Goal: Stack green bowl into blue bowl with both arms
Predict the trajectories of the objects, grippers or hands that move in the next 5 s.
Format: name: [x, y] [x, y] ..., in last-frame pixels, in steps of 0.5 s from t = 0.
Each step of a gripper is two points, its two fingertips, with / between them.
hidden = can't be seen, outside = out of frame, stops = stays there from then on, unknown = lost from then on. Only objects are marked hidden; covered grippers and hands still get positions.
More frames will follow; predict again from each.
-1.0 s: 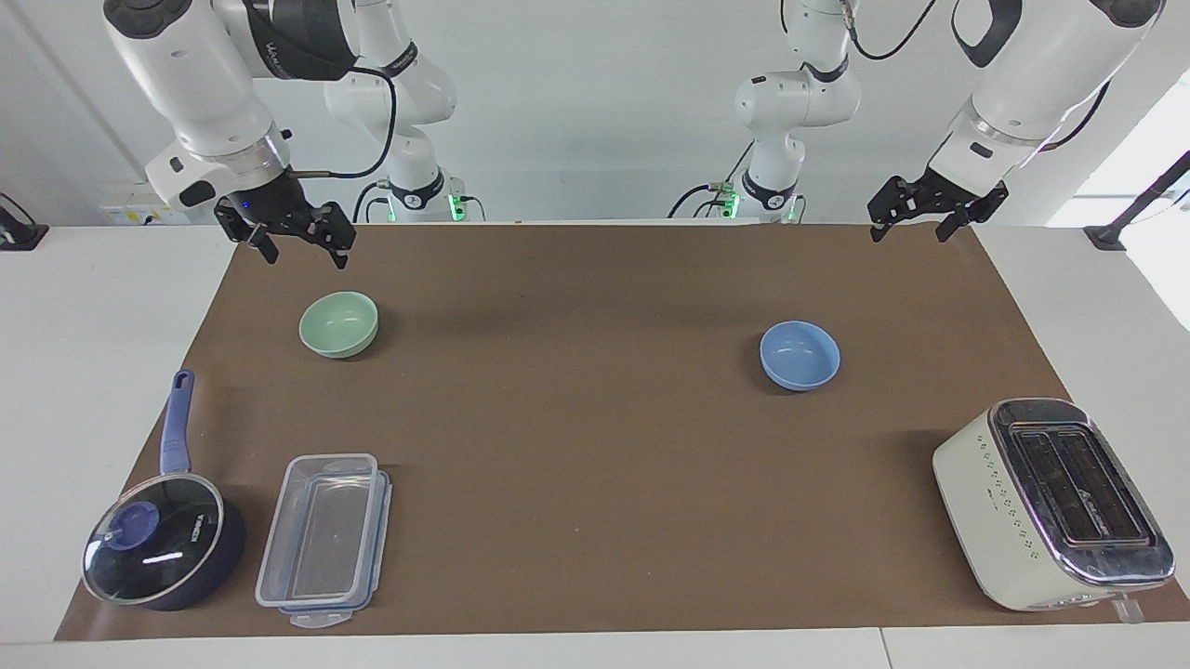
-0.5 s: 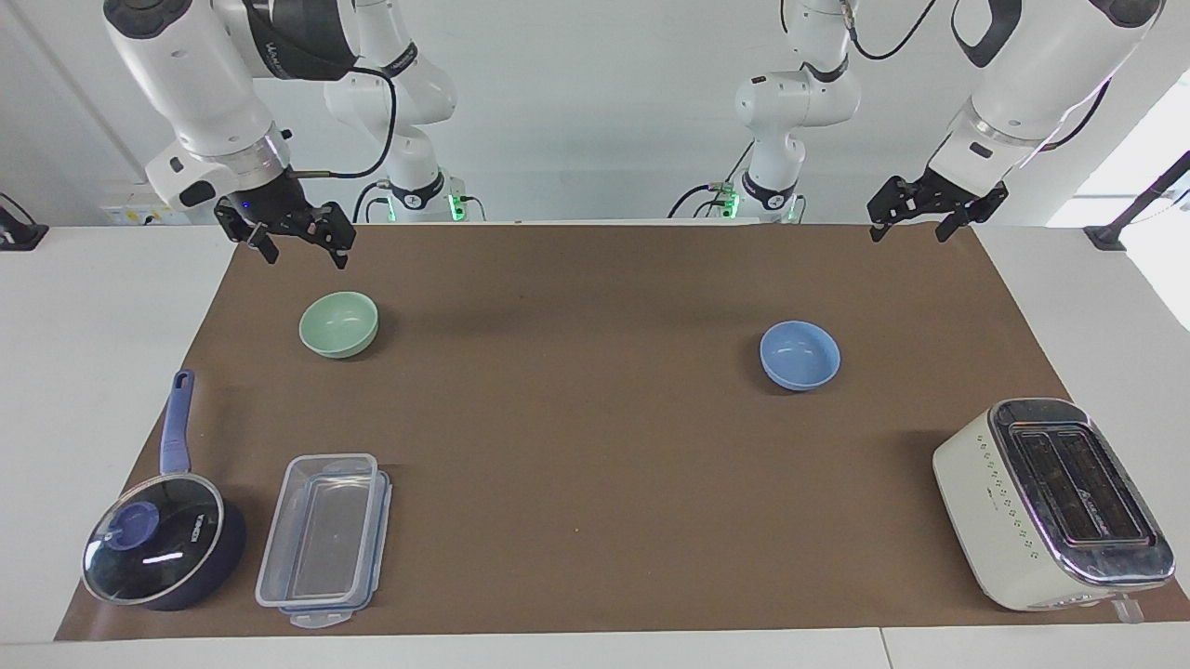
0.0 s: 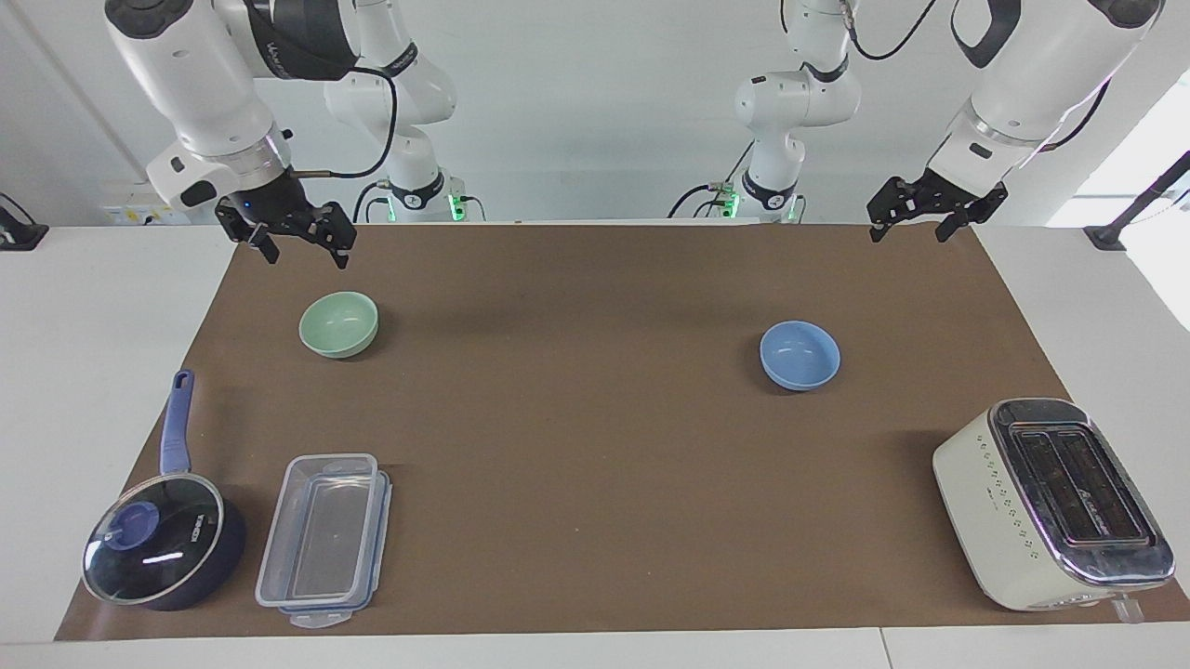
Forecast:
green bowl: [338, 325] [338, 325] [338, 325] [338, 325] [338, 325] [337, 325] [332, 326] [323, 327] [369, 327] [494, 322] [569, 322]
blue bowl: [800, 355] [800, 355] [800, 355] [800, 355] [793, 353] [736, 346] [612, 338] [584, 338] stops
robot's left gripper: [879, 237]/[940, 237] [851, 303]/[906, 302] [817, 346]/[864, 348] [810, 352]/[846, 354] [824, 357]/[826, 357] [779, 349]/[781, 349] [629, 334]/[631, 334] [614, 336]/[615, 336] [617, 338]/[655, 333] [772, 329]/[825, 324] [856, 282]/[913, 282]
robot's right gripper: [277, 259]/[341, 264] [276, 259]/[340, 264] [269, 295]/[329, 299] [263, 316]/[317, 318] [279, 328]/[328, 332] [289, 330]/[322, 330] [300, 329]/[303, 329] [283, 329]/[286, 329] [327, 331]/[330, 331] [458, 322]/[461, 322] [531, 325]/[534, 325]

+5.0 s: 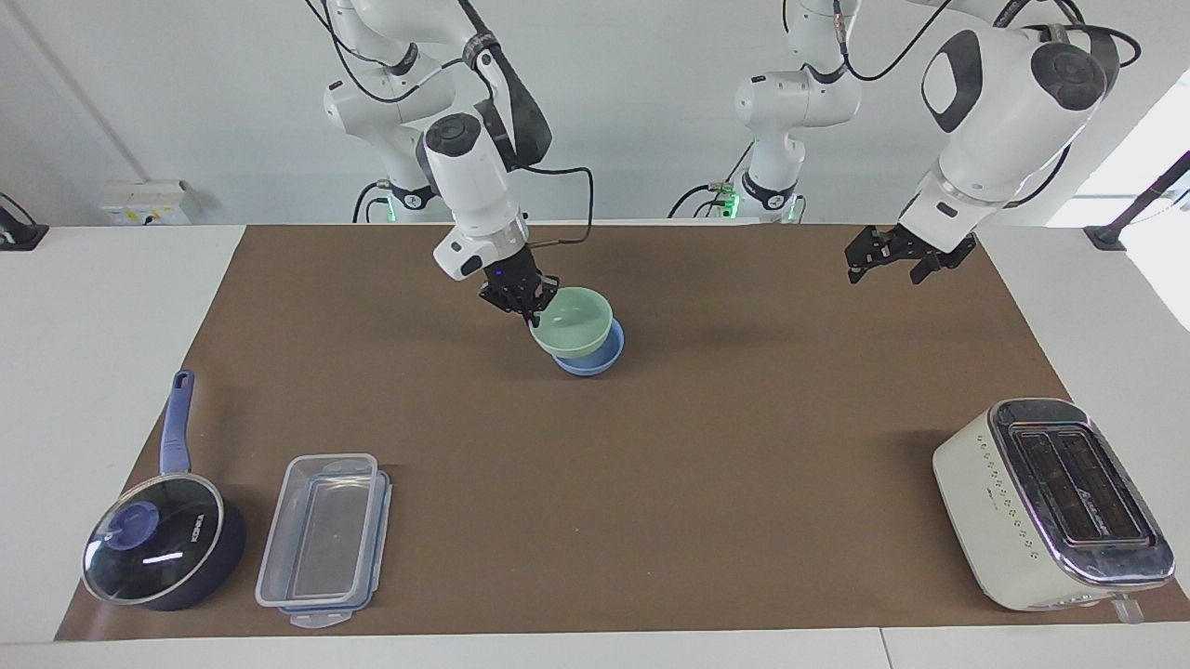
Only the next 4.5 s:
robot's left gripper: [856, 280]/[914, 280] [868, 247]/[928, 248] stops
robot's right gripper: [532, 325]/[535, 325] [542, 329]/[545, 329] [544, 328]/[546, 328] [550, 324]/[552, 324] [541, 324]/[560, 324] [453, 320]/[504, 318] [337, 324]/[393, 324] [291, 305]/[354, 308] [273, 275]/[339, 280] [279, 259]/[344, 264]

